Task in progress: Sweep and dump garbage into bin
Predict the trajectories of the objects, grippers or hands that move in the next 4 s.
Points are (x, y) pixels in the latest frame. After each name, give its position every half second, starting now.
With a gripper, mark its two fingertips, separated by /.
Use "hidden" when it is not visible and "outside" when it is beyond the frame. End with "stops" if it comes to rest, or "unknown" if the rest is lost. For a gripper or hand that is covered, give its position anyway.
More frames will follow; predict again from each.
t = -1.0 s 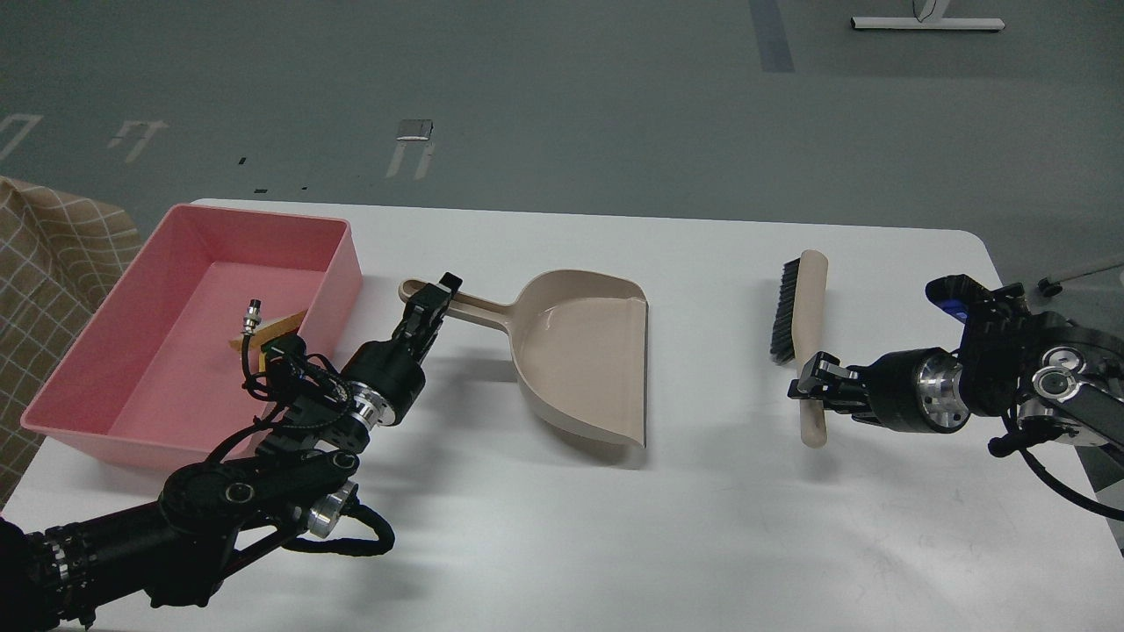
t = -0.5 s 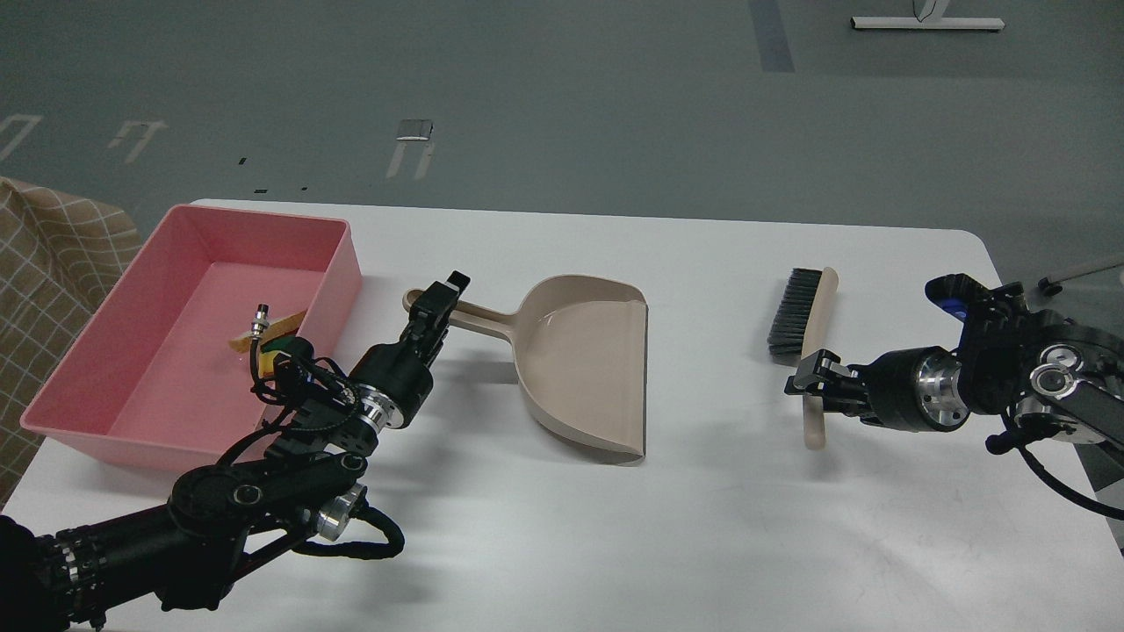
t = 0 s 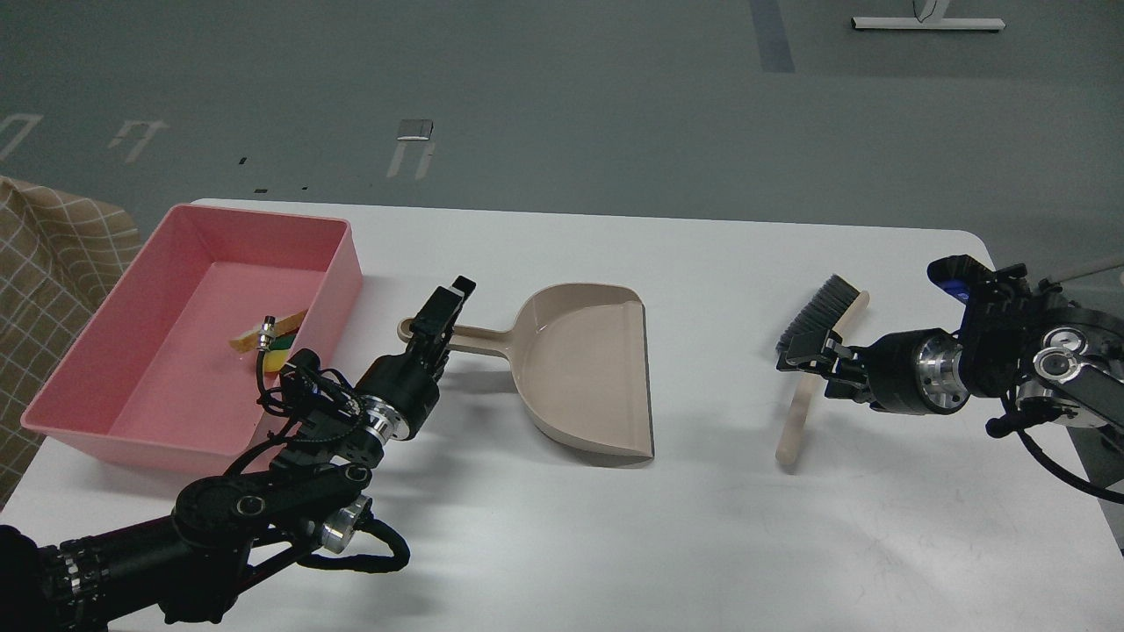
robot's left gripper: (470, 280)/(460, 325) (479, 311)/(470, 357) (481, 323)/(475, 371) (471, 343)/(466, 391) (445, 334)/(443, 385) (428, 273)/(427, 324) (380, 0)/(384, 69) outside outside
robot's right gripper: (780, 362)/(824, 390) (778, 349)/(822, 377) (776, 343)/(821, 371) (761, 325)/(806, 351) (759, 297)/(804, 323) (748, 187)/(796, 229) (796, 38)/(818, 110) outside/(851, 36) outside/(834, 50)

